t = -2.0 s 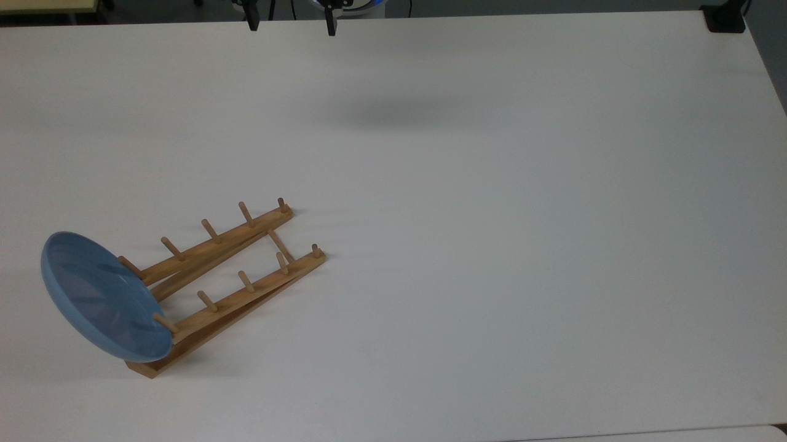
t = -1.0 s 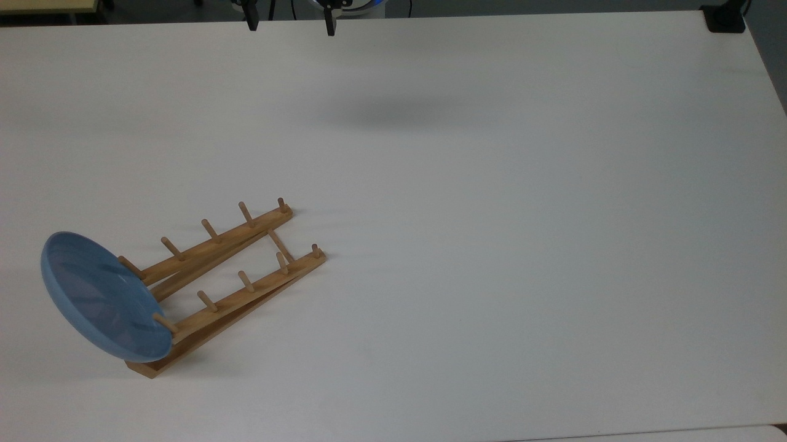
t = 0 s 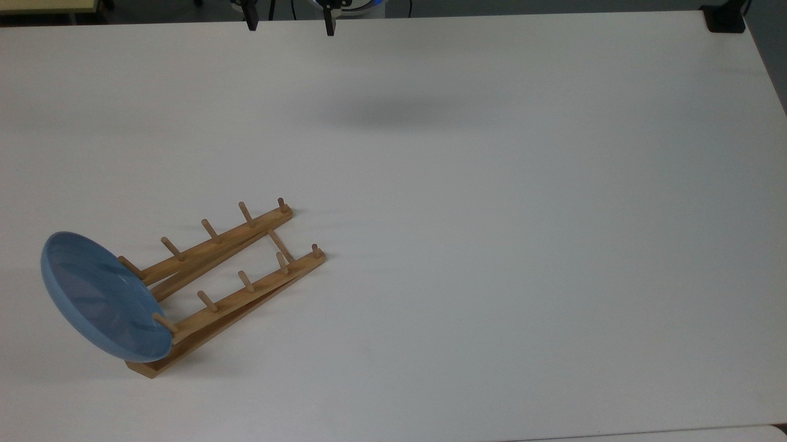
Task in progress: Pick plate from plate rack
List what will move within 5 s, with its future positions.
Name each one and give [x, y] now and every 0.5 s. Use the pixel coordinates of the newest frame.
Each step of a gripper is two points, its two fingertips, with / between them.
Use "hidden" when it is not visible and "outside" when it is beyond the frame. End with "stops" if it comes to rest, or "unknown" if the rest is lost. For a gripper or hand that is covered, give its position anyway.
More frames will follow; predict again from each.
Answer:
blue plate: [107, 297] [107, 297] [107, 297] [107, 297] [107, 297] [107, 297] [107, 297] [107, 297] [107, 297] [107, 297] [89, 311]
wooden plate rack: [208, 285] [208, 285] [208, 285] [208, 285] [208, 285] [208, 285] [208, 285] [208, 285] [208, 285] [208, 285] [205, 303]
black robot gripper: [252, 29]/[331, 34] [252, 29]/[330, 34] [252, 29]/[330, 34] [252, 29]/[330, 34] [241, 34]/[320, 32] [187, 59]/[269, 59] [129, 142]/[209, 151] [96, 207]/[167, 225] [64, 229]/[125, 252] [46, 237]/[94, 258] [55, 255]/[68, 262]

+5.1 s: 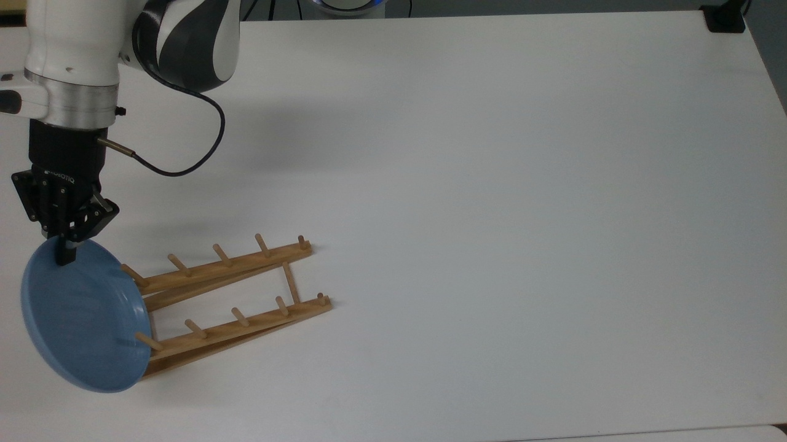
blue plate: [86, 313] [65, 310] [112, 253] [264, 159] [354, 116] [382, 122] [385, 137] stops
black robot gripper: [58, 258]/[64, 263] [36, 252]/[42, 256] [77, 197]/[83, 201] [210, 125]/[216, 126] [298, 104]/[304, 102] [330, 119]/[336, 116] [329, 135]/[338, 132] [313, 137]/[340, 132] [288, 129]/[346, 120] [282, 64]/[347, 69] [271, 21]/[349, 18]

